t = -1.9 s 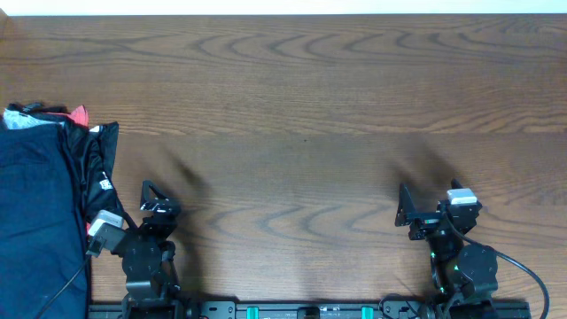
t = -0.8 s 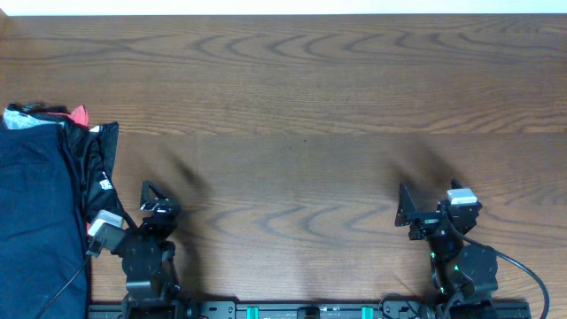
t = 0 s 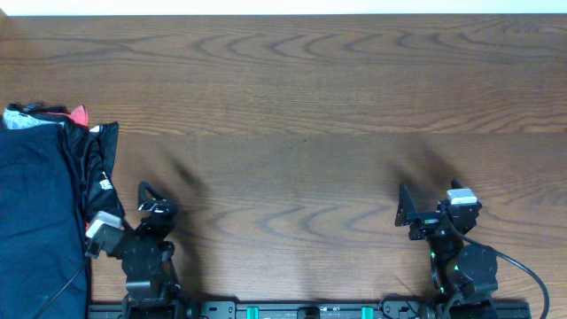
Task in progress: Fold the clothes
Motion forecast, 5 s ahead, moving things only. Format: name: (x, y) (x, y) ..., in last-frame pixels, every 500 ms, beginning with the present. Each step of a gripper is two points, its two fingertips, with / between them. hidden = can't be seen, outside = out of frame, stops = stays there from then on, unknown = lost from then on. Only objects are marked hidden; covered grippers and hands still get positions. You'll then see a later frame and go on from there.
robot's left gripper: (118, 216)/(141, 185) (101, 223)/(121, 188) (90, 194)/(120, 168) (98, 188)/(138, 165) (116, 203)/(155, 179) (142, 197)/(185, 185) (137, 186)/(185, 173) (99, 215)/(141, 185) (73, 252)/(95, 214) (69, 233)/(89, 208) (53, 225)/(80, 199)

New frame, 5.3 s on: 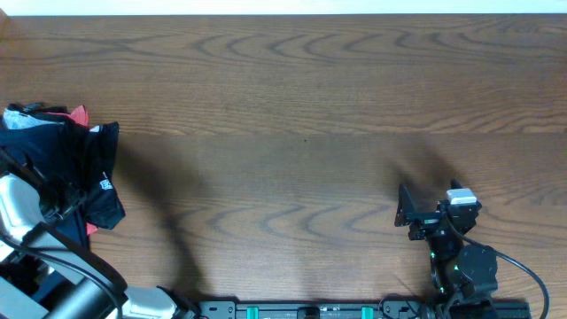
navy blue shorts: (41, 223) (41, 223) (41, 223) (41, 223) (41, 223) (42, 217) (63, 203) (160, 171) (243, 163) (297, 167) (305, 174)
robot's left gripper: (54, 225)/(80, 201) (69, 228)/(86, 211) (63, 227)/(83, 208) (63, 222)/(78, 208) (68, 212)/(69, 212) (71, 207)/(71, 207) (38, 165)/(39, 164) (164, 121)/(165, 121) (288, 131)/(289, 131) (356, 186)/(357, 186) (337, 173)/(371, 189)

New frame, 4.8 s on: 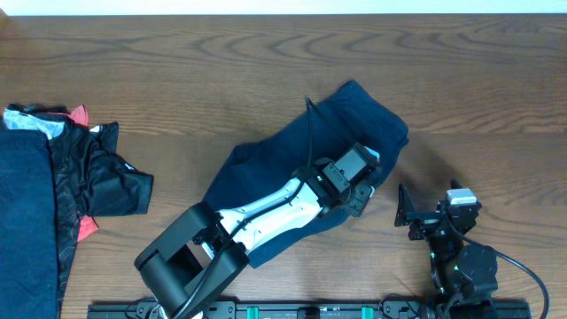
navy blue shorts: (305, 174) (305, 174) (305, 174) (305, 174) (305, 174) (306, 172) (309, 167) (296, 156) (272, 142) stops
robot's left gripper: (345, 187)/(368, 199) (322, 135)/(365, 150) (238, 158)/(285, 167) (233, 180)/(278, 184) (223, 231)/(264, 220) (197, 252)/(232, 228) (206, 226)/(214, 217) (199, 174)/(200, 173) (169, 116)/(183, 104) (186, 101)/(206, 87) (190, 172)/(206, 163)
robot's right gripper: (402, 184)/(449, 180) (402, 184)/(449, 180) (399, 189)/(444, 185) (390, 182)/(435, 181) (383, 157)/(424, 162) (397, 159)/(436, 166) (395, 162)/(434, 168) (394, 159)/(433, 165) (395, 149)/(434, 154) (402, 140)/(441, 146) (387, 157)/(421, 166)

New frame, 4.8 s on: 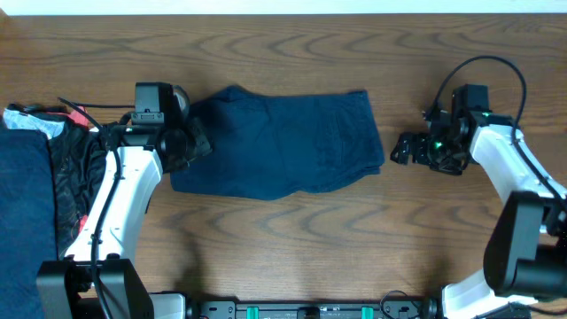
robot's left gripper: (195, 152)/(211, 143) (183, 215)/(203, 201) (186, 177)/(193, 171) (196, 163)/(197, 163) (187, 145)/(208, 130) (198, 206)/(214, 194) (195, 207)/(214, 192) stops
robot's right gripper: (392, 157)/(428, 165) (384, 156)/(418, 165) (381, 158)/(413, 166) (381, 157)/(413, 166) (381, 156)/(413, 164) (381, 155)/(413, 163) (383, 146)/(415, 149) (356, 144)/(388, 136) (364, 147)/(395, 146) (355, 159)/(380, 159) (362, 167)/(362, 167)

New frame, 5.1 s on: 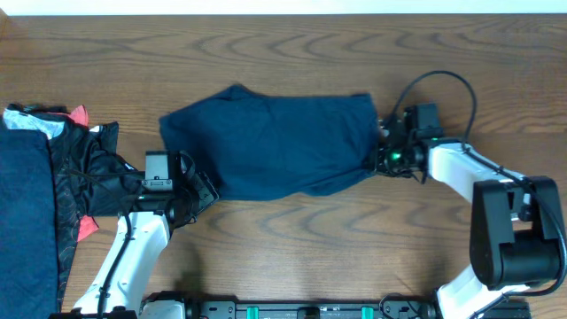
navy blue shorts: (269, 145) (322, 123) (322, 123) (323, 123) (325, 123) (319, 132) (316, 136) (318, 133) (320, 131) (317, 130) (309, 128)
robot's left gripper: (195, 204)/(215, 188) (194, 198)/(220, 178) (218, 153)/(245, 137) (236, 137)/(247, 130) (248, 122)/(249, 122) (234, 144)/(236, 143) (228, 191)/(230, 190) (218, 156)/(240, 143) (211, 156)/(234, 142) stops
robot's right gripper: (370, 163)/(370, 163) (413, 157)/(413, 157) (400, 145)/(423, 159) (411, 154)/(422, 160) (417, 159)/(417, 159) (416, 158)/(416, 158) (416, 158)/(416, 158) (411, 143)/(440, 160) (416, 142)/(445, 160) (404, 139)/(431, 151) (397, 150)/(397, 150)

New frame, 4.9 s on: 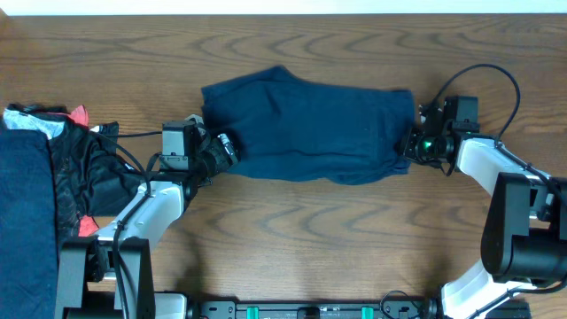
navy blue shorts: (307, 128) (316, 128) (324, 129) (332, 130) (337, 129) (332, 135) (304, 140) (271, 147) (262, 150) (289, 146) (315, 143)
robot's left gripper: (211, 160)/(237, 144) (213, 161)/(237, 145) (217, 137)/(243, 121) (248, 125)/(257, 119) (261, 107)/(262, 107) (255, 114)/(256, 114) (227, 121)/(227, 121) (189, 132)/(190, 131) (205, 129)/(206, 128) (254, 97)/(255, 97) (304, 97)/(304, 97)
robot's right gripper: (396, 148)/(397, 148) (418, 156)/(418, 156) (409, 142)/(439, 158) (409, 143)/(439, 158) (412, 146)/(438, 158) (424, 161)/(425, 161) (411, 146)/(442, 162) (419, 137)/(451, 153) stops

